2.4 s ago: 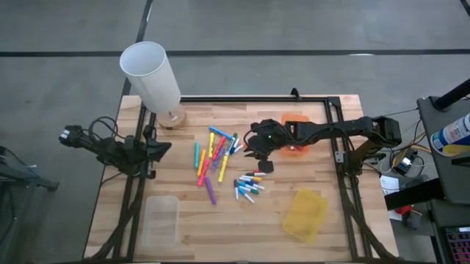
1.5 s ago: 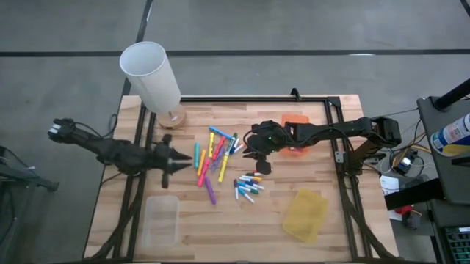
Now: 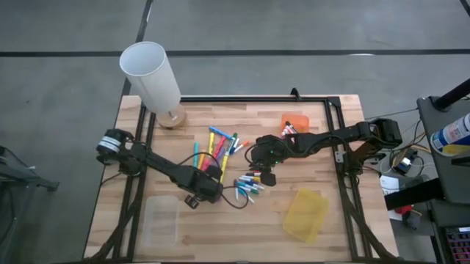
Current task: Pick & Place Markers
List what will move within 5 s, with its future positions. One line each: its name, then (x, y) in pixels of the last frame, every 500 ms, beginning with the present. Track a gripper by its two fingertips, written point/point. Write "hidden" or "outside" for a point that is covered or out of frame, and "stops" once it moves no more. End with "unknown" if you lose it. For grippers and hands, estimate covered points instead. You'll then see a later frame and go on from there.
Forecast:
purple marker: hidden hidden hidden (180, 204) (163, 211) (167, 219) stops
robot's left gripper: (211, 186)/(208, 190) (210, 188)/(209, 190) (195, 192)/(195, 194) (166, 214)/(167, 216) (158, 214)/(159, 216) (154, 215)/(159, 219) (179, 195)/(184, 199) (190, 169)/(196, 173) (198, 174)/(203, 178) (202, 174)/(206, 178) (200, 170)/(204, 175)

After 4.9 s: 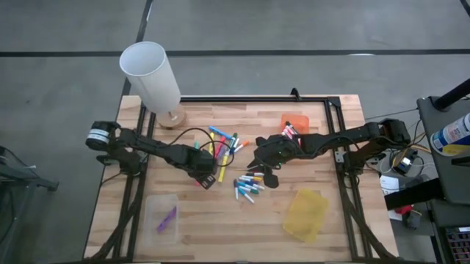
pink marker: (202, 172) (201, 172) (200, 172) (191, 181) (178, 193) hidden hidden hidden (160, 215) stops
teal marker: (195, 155) hidden hidden hidden (189, 155) stops
robot's left gripper: (199, 170)/(204, 175) (199, 171)/(203, 176) (200, 174)/(202, 176) (193, 176)/(195, 178) (173, 201)/(174, 202) (161, 217)/(163, 218) (156, 218)/(159, 219) (154, 215)/(160, 220) (167, 189)/(174, 193) (178, 169)/(184, 173) (183, 153)/(190, 157)
robot's right gripper: (248, 171)/(247, 168) (248, 171)/(247, 168) (248, 171)/(248, 168) (249, 171)/(249, 169) (250, 172)/(249, 169) (250, 172)/(249, 169) (250, 174)/(250, 171) (250, 175)/(250, 173) (250, 178)/(249, 175) stops

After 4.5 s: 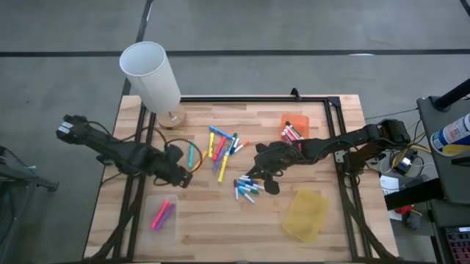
teal marker: (191, 155) (188, 155) (188, 155) (188, 155) (188, 155) (181, 155) (170, 155) (161, 171) (159, 201) (162, 216) (161, 219)
robot's left gripper: (178, 169)/(184, 173) (183, 153)/(190, 157) (185, 147)/(191, 151) (185, 142)/(191, 146) (184, 148)/(190, 151) (187, 151)/(189, 152) (172, 151)/(173, 152) (163, 164)/(165, 164) (162, 193)/(165, 194) (163, 209)/(166, 210) (157, 210)/(162, 213)
robot's right gripper: (248, 177)/(248, 175) (248, 181)/(247, 178) (248, 182)/(248, 180) (250, 188)/(249, 185) stops

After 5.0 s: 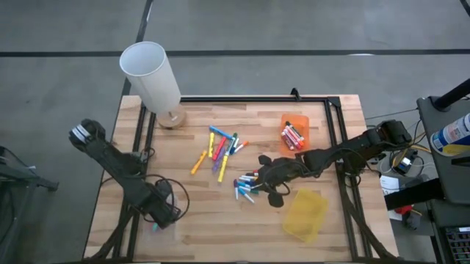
orange marker: (198, 162) (198, 162) (198, 162) (198, 162) (194, 162) (190, 164) (175, 175) (166, 199) (167, 210) (167, 214) (167, 216)
robot's left gripper: (157, 210)/(162, 213) (166, 197)/(172, 200) (184, 165)/(189, 168) (195, 156)/(200, 160) (194, 159)/(198, 163) (190, 159)/(192, 161) (177, 172)/(179, 173) (164, 199)/(166, 200) (164, 215)/(166, 216) (163, 216)/(165, 218) (158, 215)/(163, 219)

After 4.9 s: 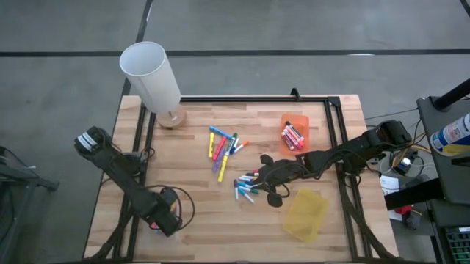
yellow marker: (223, 167) (223, 167) (223, 167) (223, 167) (223, 167) (221, 167) (215, 171) (207, 178) (193, 194) (172, 208) (162, 214)
robot's left gripper: (158, 215)/(164, 220) (172, 198)/(178, 201) (205, 169)/(210, 172) (218, 157)/(223, 160) (223, 161)/(227, 164) (220, 163)/(224, 166) (219, 165)/(221, 167) (216, 169)/(218, 171) (197, 190)/(199, 191) (172, 209)/(174, 210) (164, 212)/(167, 213)

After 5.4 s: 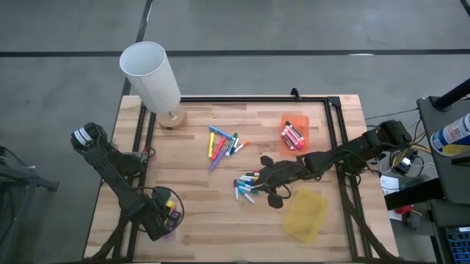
lavender marker: (217, 159) (217, 159) (217, 159) (217, 159) (217, 159) hidden hidden hidden hidden hidden (158, 212)
robot's left gripper: (163, 213)/(165, 214) (158, 212)/(164, 216) (172, 193)/(178, 197) (196, 170)/(202, 174) (206, 157)/(211, 162) (212, 158)/(217, 163) (211, 161)/(215, 165) (211, 163)/(212, 164) (193, 183)/(195, 185) (169, 216)/(172, 217) (152, 222)/(155, 223)

